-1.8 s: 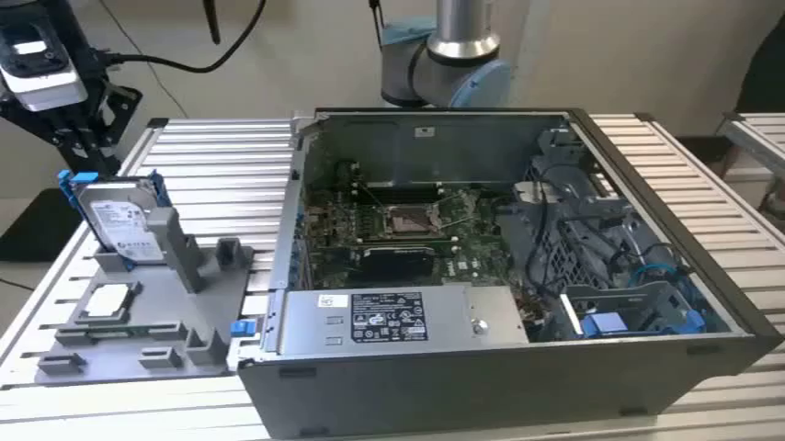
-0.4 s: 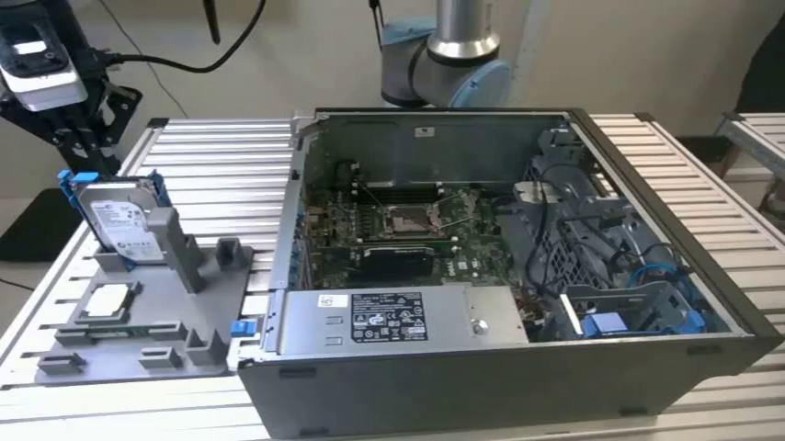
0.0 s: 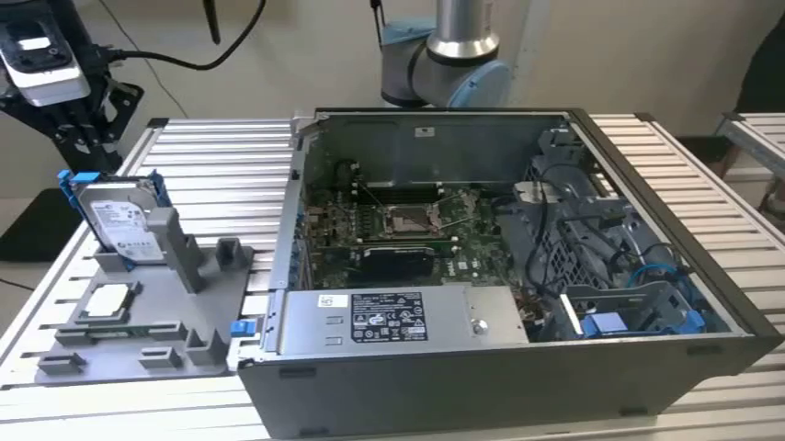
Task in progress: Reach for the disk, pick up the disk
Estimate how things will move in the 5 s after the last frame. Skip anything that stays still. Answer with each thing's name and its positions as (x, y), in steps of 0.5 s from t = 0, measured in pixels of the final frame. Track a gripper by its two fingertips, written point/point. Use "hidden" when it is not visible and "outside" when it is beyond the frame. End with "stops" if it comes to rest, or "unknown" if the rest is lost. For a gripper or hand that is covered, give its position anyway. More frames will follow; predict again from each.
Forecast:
gripper: (130, 181)/(130, 181) (128, 171)/(128, 171) (113, 168)/(113, 168) (99, 166)/(99, 166) (84, 164)/(84, 164) (80, 164)/(80, 164) stops

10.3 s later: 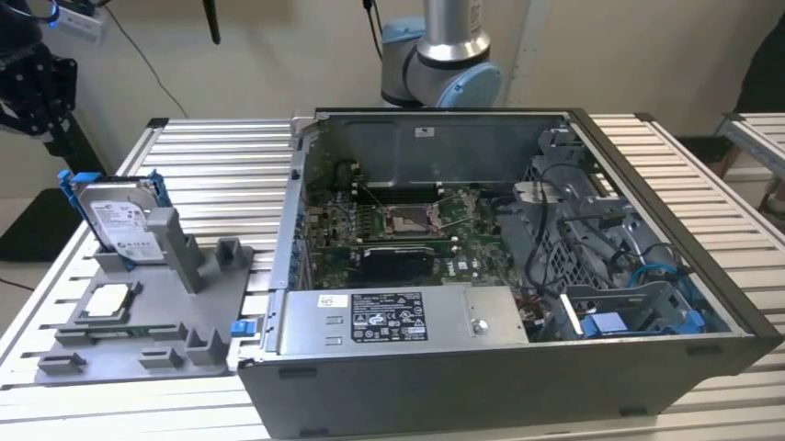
gripper: (72, 167)/(72, 167) (73, 168)/(73, 168) (82, 172)/(82, 172) (86, 177)/(86, 177) (87, 178)/(87, 178) (97, 147)/(66, 195) (99, 149)/(67, 197) (101, 155)/(72, 203) (103, 161)/(77, 209) (106, 167)/(81, 215) (108, 173)/(85, 221)

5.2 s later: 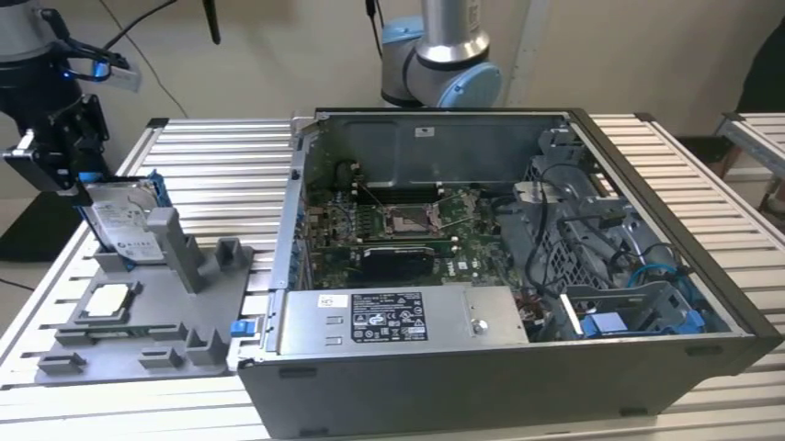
gripper: (109, 175)/(87, 223) (112, 180)/(91, 229) (114, 186)/(95, 234) (117, 191)/(98, 239) (118, 194)/(101, 242) (119, 196)/(102, 244) (121, 198)/(104, 246) stops

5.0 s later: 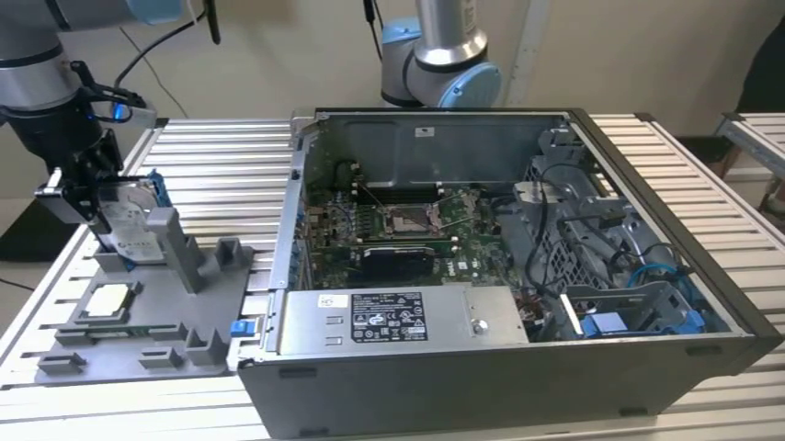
gripper: (123, 202)/(106, 250) (119, 232)/(119, 232) stops

